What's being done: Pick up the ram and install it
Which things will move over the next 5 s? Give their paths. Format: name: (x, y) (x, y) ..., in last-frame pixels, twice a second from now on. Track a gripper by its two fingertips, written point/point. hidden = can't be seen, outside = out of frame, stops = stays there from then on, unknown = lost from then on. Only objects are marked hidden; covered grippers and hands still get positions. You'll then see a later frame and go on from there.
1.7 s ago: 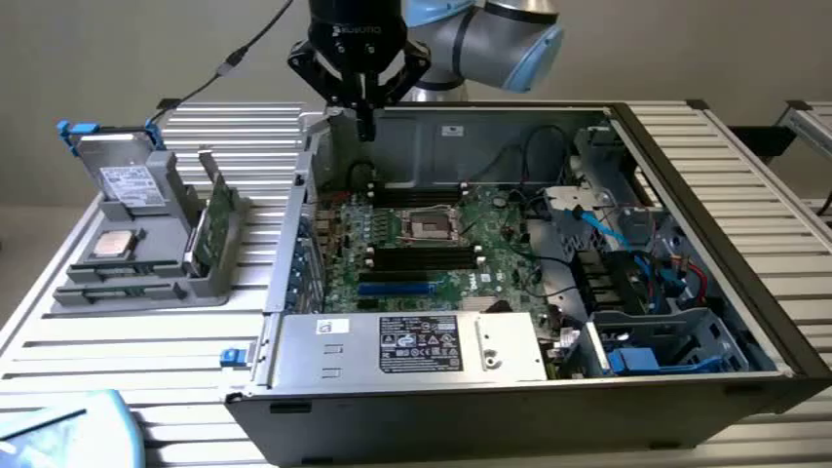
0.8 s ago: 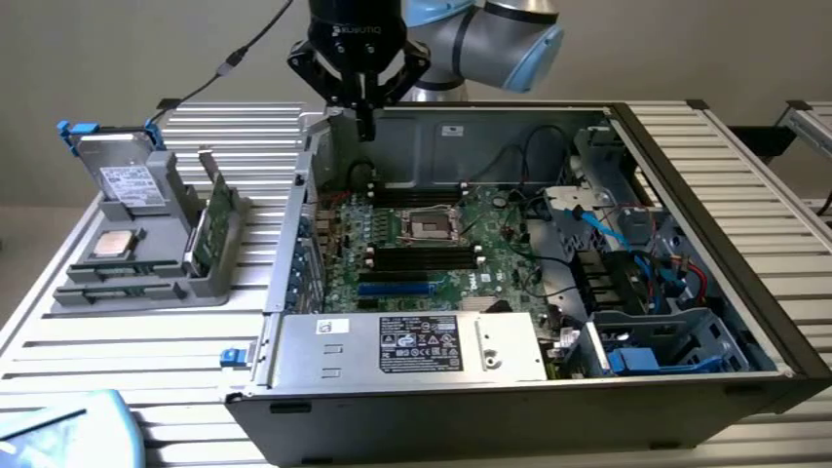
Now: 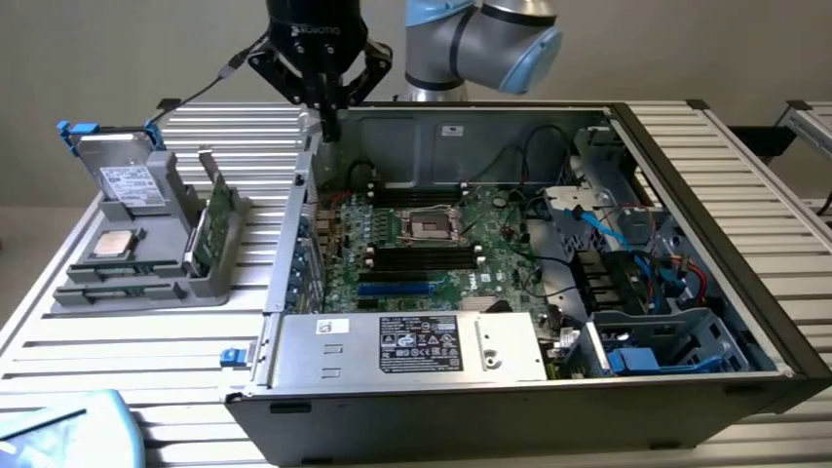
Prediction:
gripper: (336, 136)/(335, 136) (314, 137)/(313, 137) (292, 139)/(291, 139) (269, 141)/(269, 141) (245, 144)/(245, 144) (223, 147)/(222, 147) (201, 151)/(200, 151) (179, 155)/(178, 155) (158, 159)/(157, 159) (137, 162)/(137, 162) (116, 166)/(116, 166)

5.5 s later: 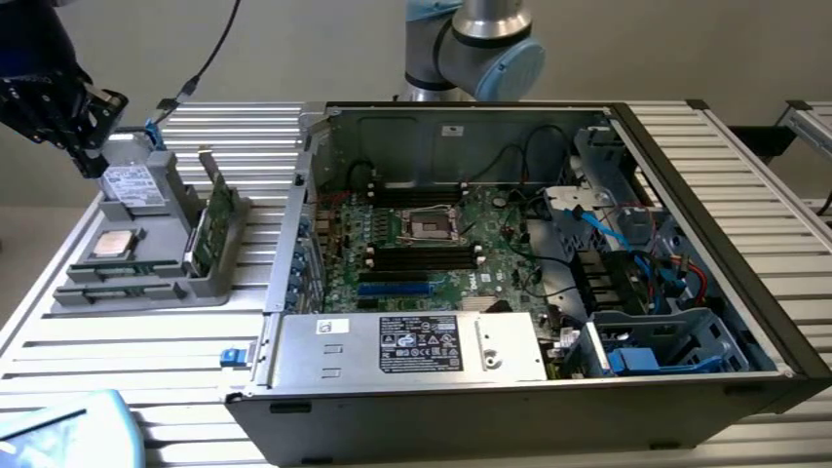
gripper: (98, 170)/(97, 170) (85, 173)/(85, 173) (85, 173)/(85, 173) (85, 173)/(85, 173) (85, 173)/(85, 173) (84, 174)/(84, 174) (84, 175)/(83, 175) (83, 176)/(83, 176) stops

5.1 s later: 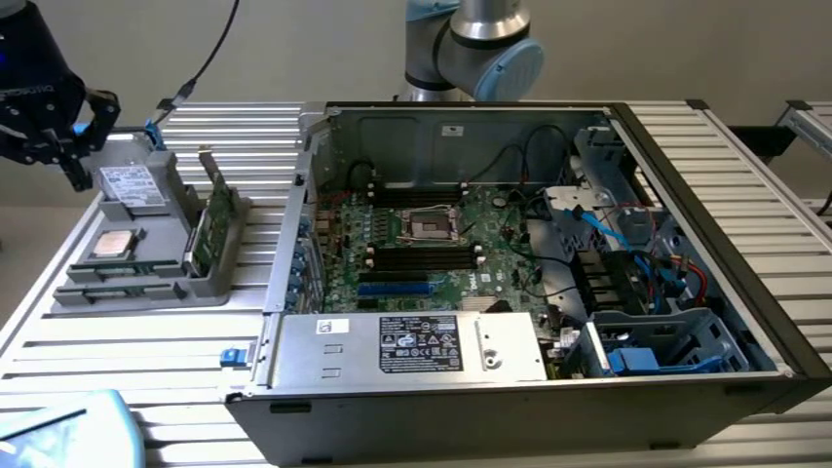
gripper: (84, 183)/(83, 183) (86, 186)/(85, 186) (87, 188)/(87, 188) (88, 190)/(88, 190) (88, 192)/(87, 192) (88, 194)/(87, 194) (88, 196)/(88, 196) (89, 198)/(88, 198) (89, 200)/(89, 200) stops

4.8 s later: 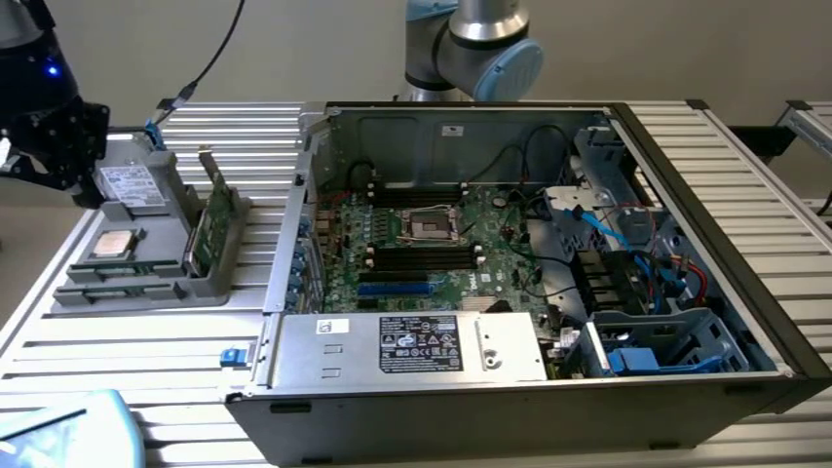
gripper: (91, 203)/(91, 203) (92, 205)/(92, 205) (93, 207)/(93, 208) (94, 209)/(94, 210) (94, 209)/(93, 210) (95, 207)/(92, 212) (97, 205)/(90, 215) (97, 204)/(90, 216) (95, 211)/(85, 227) (91, 229)/(82, 246) (95, 237)/(85, 254)

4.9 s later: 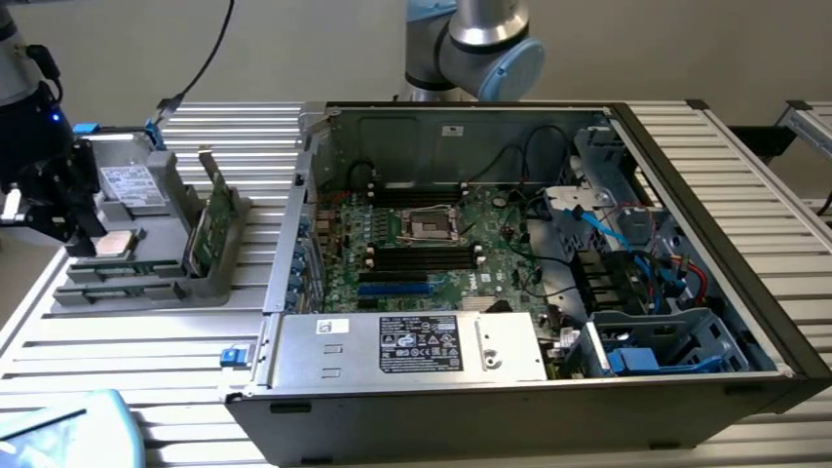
gripper: (94, 236)/(84, 253) (97, 242)/(88, 259) (101, 248)/(93, 265) (104, 253)/(96, 270) (107, 258)/(100, 275) (110, 263)/(103, 280) (112, 268)/(106, 285) (115, 273)/(109, 290) (118, 274)/(112, 292) (121, 277)/(116, 294) (123, 281)/(117, 299)

